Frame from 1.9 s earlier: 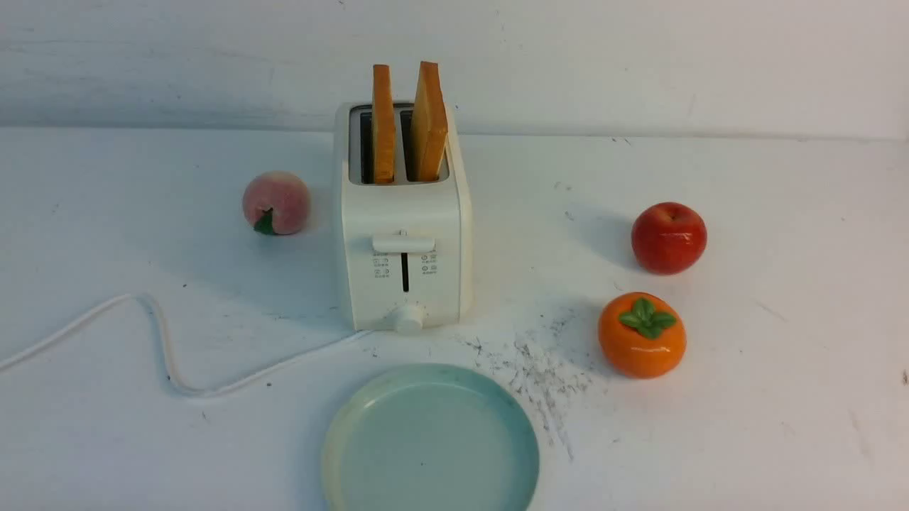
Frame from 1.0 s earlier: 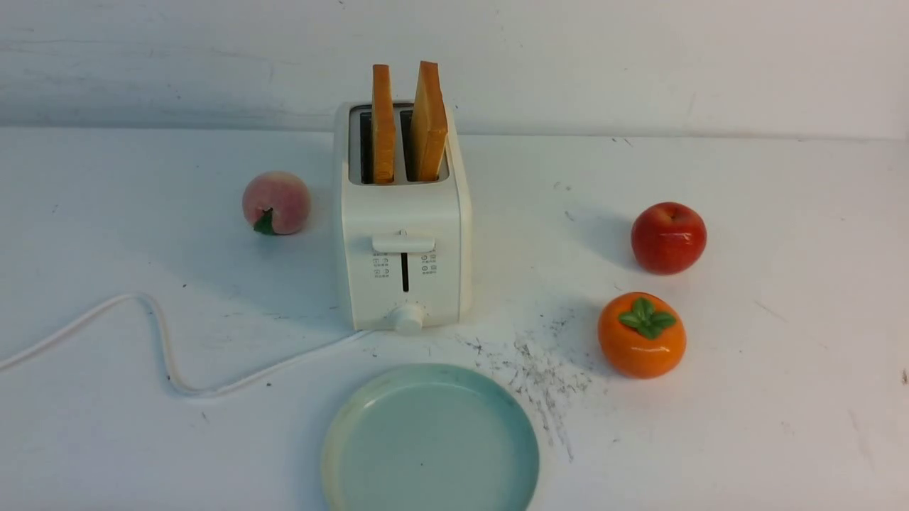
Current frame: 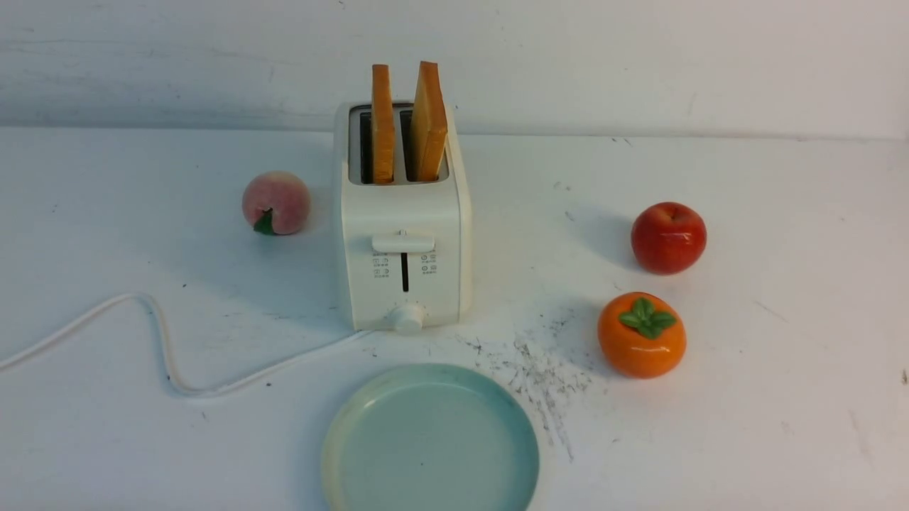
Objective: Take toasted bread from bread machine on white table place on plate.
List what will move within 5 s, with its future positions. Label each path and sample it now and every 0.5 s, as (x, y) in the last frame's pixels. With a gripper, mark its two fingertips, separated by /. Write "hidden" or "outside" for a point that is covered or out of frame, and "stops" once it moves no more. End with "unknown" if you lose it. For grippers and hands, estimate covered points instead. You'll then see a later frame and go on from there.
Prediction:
slice of toast: (428, 128) (428, 128) (428, 128) (428, 128) (428, 128) (428, 128) (428, 128) (428, 128) (428, 128) (435, 53) (621, 9)
robot's left gripper: outside outside outside/(80, 501) (42, 454)/(42, 453) outside outside outside outside outside outside outside
robot's right gripper: outside outside outside outside (825, 480)/(827, 480) (606, 292)/(607, 292) (451, 143)/(460, 140) (423, 113)/(451, 109) (419, 151)/(442, 148) (450, 57)/(462, 54) outside

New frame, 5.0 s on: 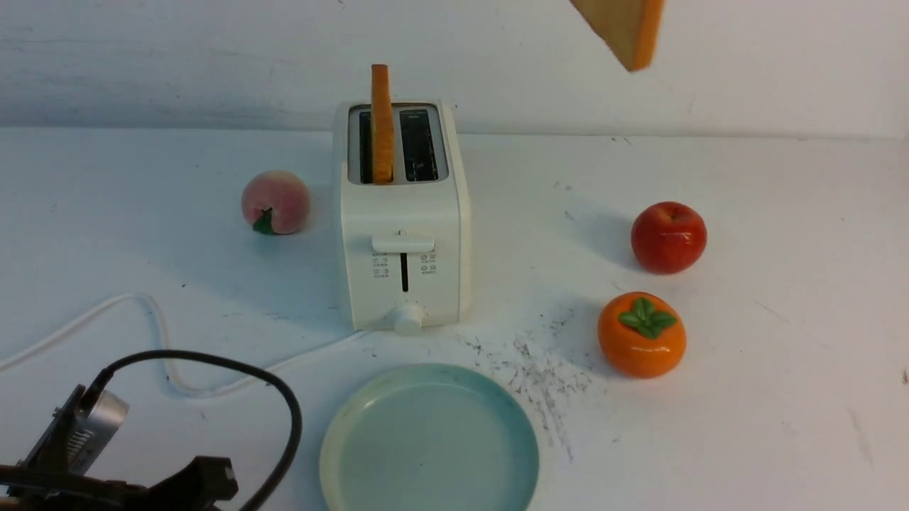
slice of toast: (621, 9) (520, 233) (437, 416) (426, 429) (415, 441) (421, 447) (428, 453) stops
robot's left gripper: outside outside outside outside outside outside/(293, 503) (294, 187)/(294, 187) (316, 156)/(316, 156) (382, 155)/(394, 154) (363, 134)/(414, 125) (386, 112)/(434, 106)
robot's right gripper: outside (640, 280)/(654, 275) (458, 396)/(468, 396) (439, 426)/(450, 427) (452, 448)/(496, 438) (533, 400)/(564, 379) (690, 339)/(690, 339) (900, 496)/(900, 495) outside outside (908, 478)/outside

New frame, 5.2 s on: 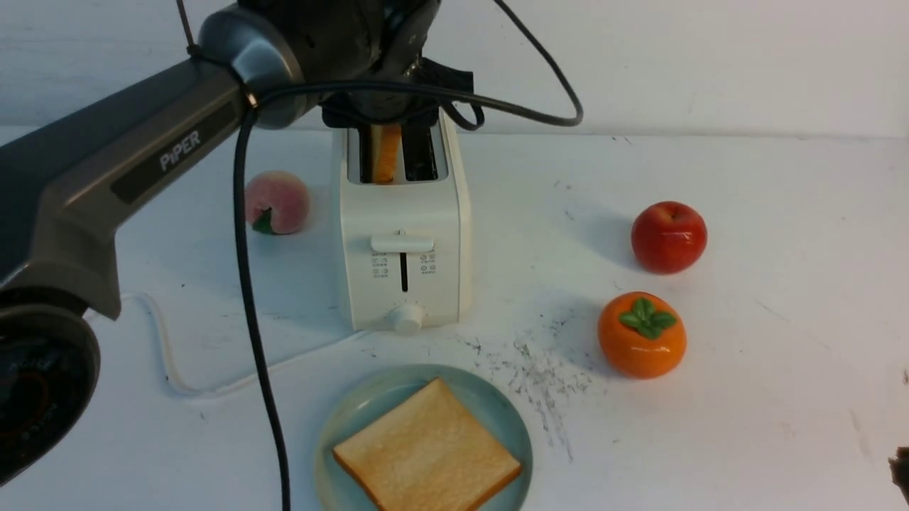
slice of toast: (428, 453) (428, 453) (428, 453) (428, 453) (428, 453) (428, 453) (433, 454) (447, 456) (457, 455) stops
slice of toast: (386, 129) (384, 128) (349, 79) (336, 127) (422, 433) (440, 424) (443, 428) (450, 441) (451, 438) (439, 437) (425, 446)
light green plate: (423, 453) (423, 453) (423, 453) (423, 453) (423, 453) (423, 453) (428, 454) (443, 455) (455, 453) stops
robot's left gripper: (366, 112)/(414, 111) (362, 122)/(409, 125) (379, 92)/(391, 95) outside (397, 410)/(413, 408) (431, 405)/(444, 403) (433, 404)/(446, 402) (434, 443)/(447, 440) (426, 409)/(457, 403) (384, 375)/(436, 382) (331, 359)/(371, 369)
robot's right gripper: (907, 479)/outside (900, 480)/(904, 474) (897, 483)/(901, 477) (876, 446)/(881, 438) (853, 382)/(861, 374) (850, 385)/(859, 375) (848, 386)/(859, 374) (849, 392)/(861, 379) (851, 414)/(864, 399) (835, 444)/(847, 427) (853, 473)/(866, 453)

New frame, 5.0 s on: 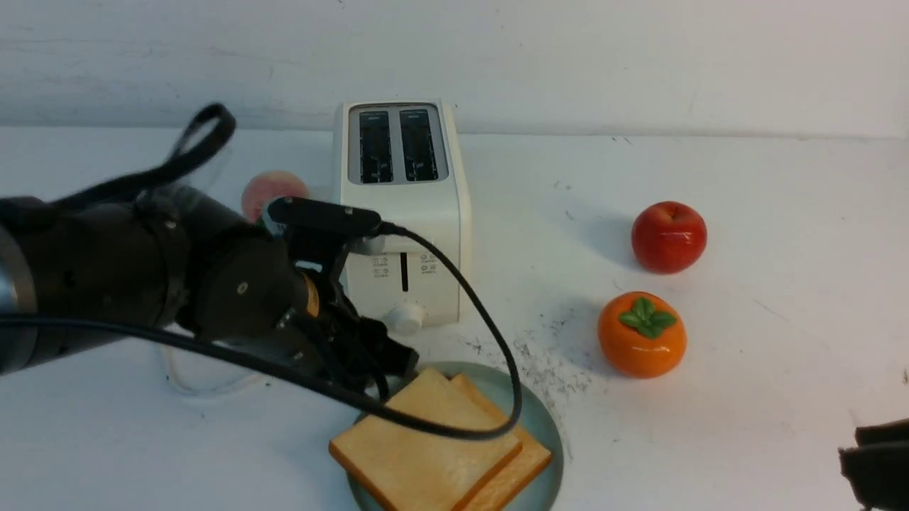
robot's left gripper: (335, 366)/(379, 377) (300, 256)/(300, 256) (302, 269)/(302, 269) (302, 269)/(302, 269) (302, 269)/(302, 269) (303, 270)/(303, 270) (303, 271)/(305, 271) (313, 276)/(318, 276) (282, 242)/(287, 242) outside (13, 462)/(13, 462)
robot's right gripper: (848, 475)/(860, 456) outside outside outside outside outside outside outside stops

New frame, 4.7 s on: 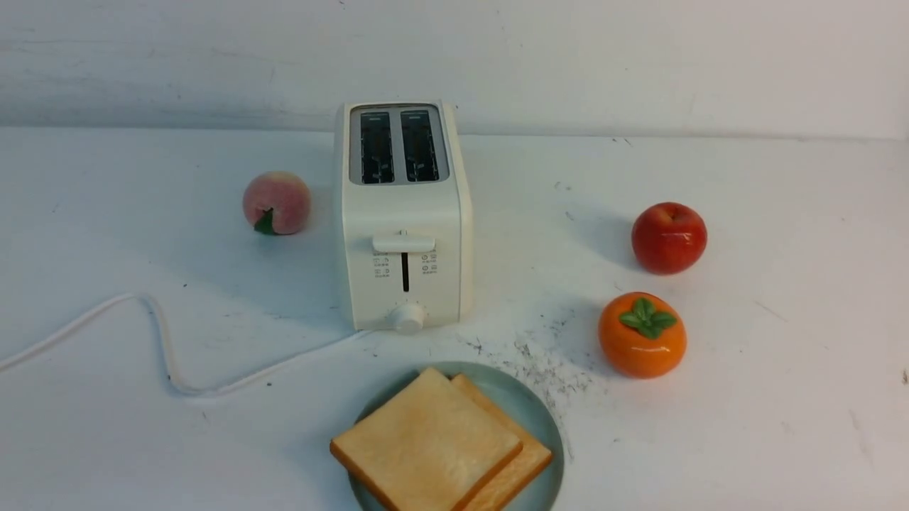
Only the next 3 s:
robot's left gripper: outside outside (126, 503)/(126, 503) outside outside outside outside

